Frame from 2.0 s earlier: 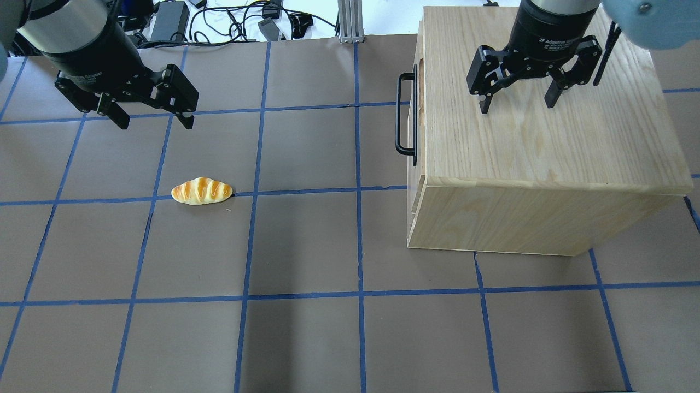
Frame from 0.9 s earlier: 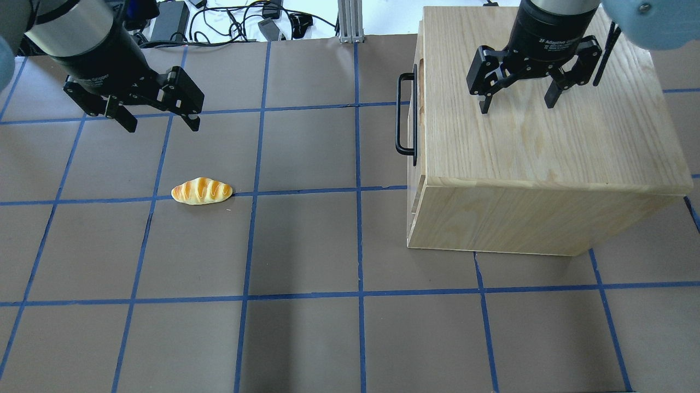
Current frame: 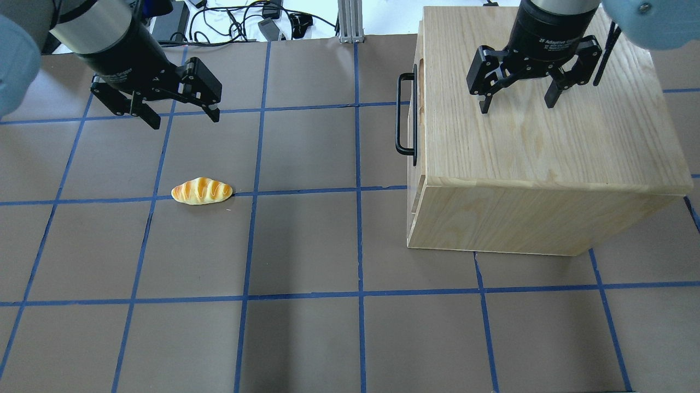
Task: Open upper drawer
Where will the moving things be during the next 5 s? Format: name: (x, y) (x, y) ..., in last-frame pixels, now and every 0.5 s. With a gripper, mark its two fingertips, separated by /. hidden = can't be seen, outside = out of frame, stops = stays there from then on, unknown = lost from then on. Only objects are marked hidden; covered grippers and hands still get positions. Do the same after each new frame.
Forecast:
wooden drawer with black handle: (518, 114) (518, 114) (518, 114) (518, 114) (518, 114) (518, 114) (518, 114) (518, 114) (515, 114) (493, 114) (470, 114)
robot's left gripper: (160, 125)/(215, 118) (235, 120)/(283, 105) (308, 122)/(353, 108) (344, 126)/(389, 113) (353, 130)/(398, 116) (359, 132)/(403, 118) (366, 135)/(409, 122) (364, 133)/(408, 122) (356, 132)/(399, 122) (333, 128)/(376, 118) (312, 126)/(354, 117)

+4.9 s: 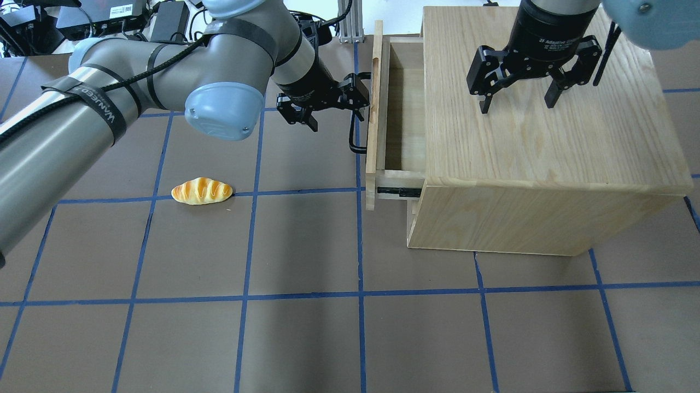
wooden drawer with black handle: (476, 114) (456, 114) (438, 114) (421, 114) (408, 114) stops
robot's left gripper: (319, 127)/(361, 118) (298, 123)/(340, 114) (286, 124)/(328, 114) (265, 123)/(306, 112) (253, 123)/(294, 111) (247, 121)/(290, 109) (202, 117)/(253, 111) (167, 116)/(224, 113) (157, 115)/(216, 113) (147, 112)/(205, 112) (146, 111)/(204, 112)

